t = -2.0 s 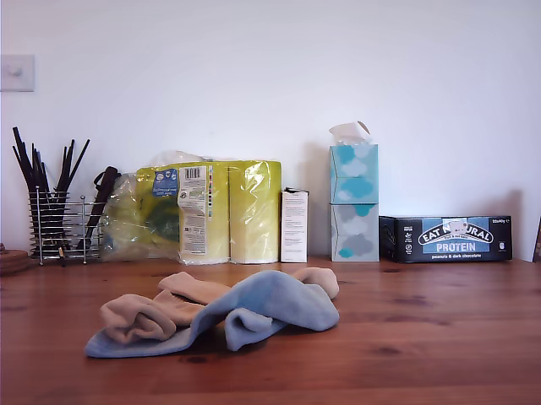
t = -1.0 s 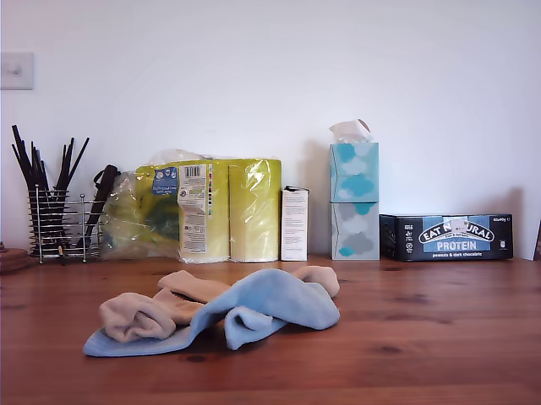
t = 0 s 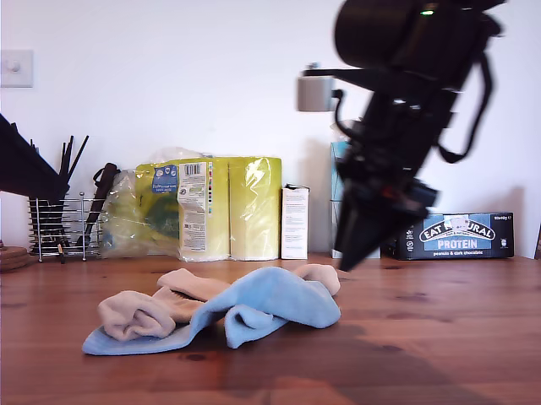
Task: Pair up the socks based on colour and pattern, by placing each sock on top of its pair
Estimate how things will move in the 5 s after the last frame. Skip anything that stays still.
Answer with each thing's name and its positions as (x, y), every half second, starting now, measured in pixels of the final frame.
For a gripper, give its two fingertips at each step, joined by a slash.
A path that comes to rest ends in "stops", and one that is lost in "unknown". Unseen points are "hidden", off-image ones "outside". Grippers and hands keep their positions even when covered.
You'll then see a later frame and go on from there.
light blue sock: (238, 308) (238, 308) (238, 308) (240, 309) (245, 309) (246, 309) (249, 309) (265, 308) (306, 287) (392, 228) (452, 218)
light blue sock: (258, 313) (258, 313) (258, 313) (259, 312) (265, 310) (266, 310) (269, 309) (281, 306) (293, 303) (302, 300) (320, 298)
peach sock: (148, 315) (148, 315) (148, 315) (148, 315) (153, 315) (155, 315) (159, 315) (181, 315) (206, 315) (222, 318) (223, 319)
left gripper: (63, 197)/(68, 187) (61, 202)/(67, 192) (61, 202)/(67, 192) (59, 203)/(65, 193) (58, 205)/(64, 195) (58, 205)/(64, 195) (58, 205)/(64, 195) (55, 208)/(61, 198) (53, 209)/(59, 200) stops
right gripper: (344, 270)/(336, 250) (309, 300)/(302, 276) (297, 293)/(292, 284) (283, 277)/(278, 260) (276, 253)/(272, 237) (284, 255)/(275, 239) (285, 292)/(274, 273) (308, 295)/(301, 282) (347, 273)/(343, 264) (422, 211)/(421, 202) (471, 204)/(478, 195)

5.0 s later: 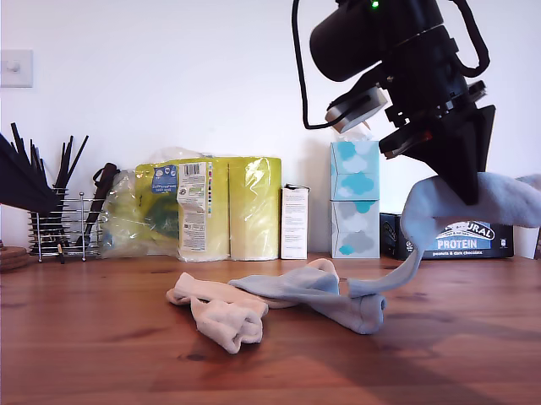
light blue sock: (452, 218) (461, 266) (472, 318) (478, 349) (478, 349) (478, 349) (476, 343) (474, 337) stops
left gripper: (52, 212)/(57, 202) (50, 213)/(56, 203) (48, 215)/(54, 205) (45, 219)/(51, 209) (42, 222)/(48, 212) outside outside outside (41, 13)/(52, 3) (43, 19)/(54, 8) (41, 24)/(52, 14)
right gripper: (471, 204)/(478, 195) (463, 240)/(476, 233) (453, 279)/(473, 273) (436, 284)/(451, 282) (411, 289)/(418, 289) (407, 317)/(414, 318) (396, 318)/(403, 319) (404, 272)/(411, 274) (411, 229)/(417, 232) (362, 214)/(379, 220) (332, 262)/(362, 263)

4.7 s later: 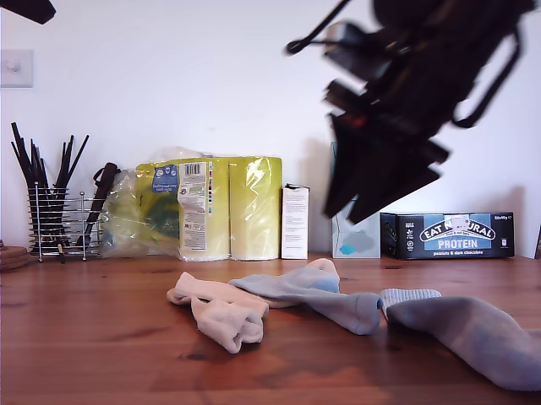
light blue sock: (317, 298) (317, 298) (342, 266) (373, 226) (405, 187) (433, 182) (438, 213) (454, 253) (472, 286) (464, 312) (462, 322)
left gripper: (44, 23)/(55, 12) (39, 26)/(50, 15) (34, 28)/(45, 17) (29, 31)/(41, 20) (25, 33)/(36, 23) (16, 37)/(29, 28) (8, 41)/(21, 31) (5, 42)/(19, 32) (6, 42)/(20, 32) (13, 38)/(26, 29) (61, 70)/(73, 62)
right gripper: (327, 215)/(353, 223) (336, 292)/(369, 290) (362, 263)/(390, 259) (394, 207)/(414, 204) (425, 151)/(437, 148) (445, 134)/(456, 131) (455, 167)/(465, 163) (478, 226)/(491, 221) (499, 262)/(518, 256) (461, 194)/(499, 193) (442, 112)/(470, 116)

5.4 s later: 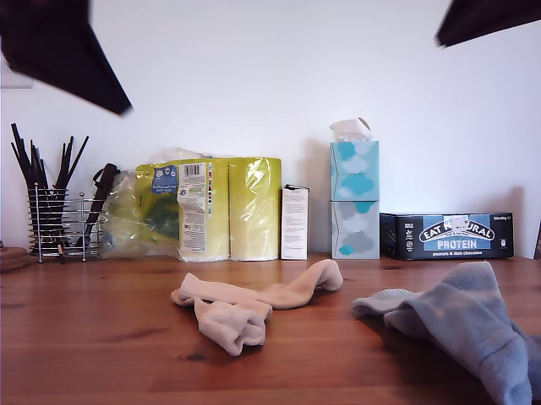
peach sock: (227, 321) (218, 332) (208, 344) (199, 356) (179, 361) (159, 365) (155, 366) (155, 366) (155, 364) (156, 362) (157, 359)
peach sock: (265, 290) (262, 294) (260, 298) (258, 302) (248, 306) (239, 311) (237, 311) (237, 311) (230, 287) (221, 257) (213, 226)
left gripper: (122, 115)/(131, 108) (146, 192)/(155, 185) (170, 270)/(180, 262) (194, 348)/(204, 339) (163, 322)/(180, 315) (131, 297)/(155, 292) (128, 304)/(176, 287) (139, 311)/(174, 295) (151, 263)/(177, 250) (164, 201)/(181, 192) (177, 138)/(185, 133)
right gripper: (437, 39)/(443, 46) (448, 44)/(454, 53) (459, 49)/(465, 59) (470, 55)/(476, 65) (475, 65)/(482, 75) (481, 75)/(488, 85) (482, 77)/(489, 87) outside outside outside outside

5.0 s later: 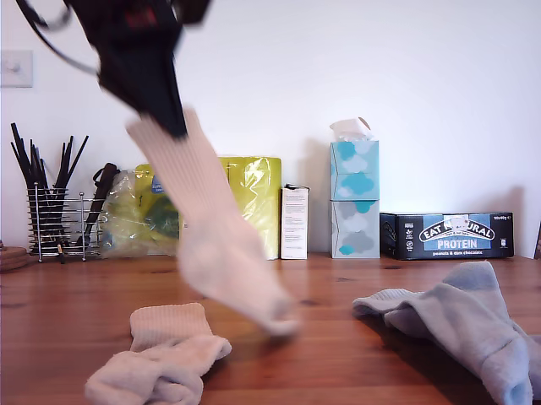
peach sock: (157, 359) (157, 359) (157, 359) hidden (158, 359) (160, 358) (164, 352) stops
peach sock: (213, 226) (216, 170) (167, 185) (111, 251) (136, 266) (180, 299) (201, 327) (205, 337) (207, 343) stops
left gripper: (177, 138)/(185, 133) (128, 23)/(138, 22) (88, 30)/(102, 26) (62, 76)/(75, 67) (92, 110)/(102, 102) (153, 191)/(161, 185) (166, 275)/(173, 270) (169, 216)/(177, 211) (174, 121)/(182, 116) (109, 72)/(116, 66) (7, 71)/(14, 62)

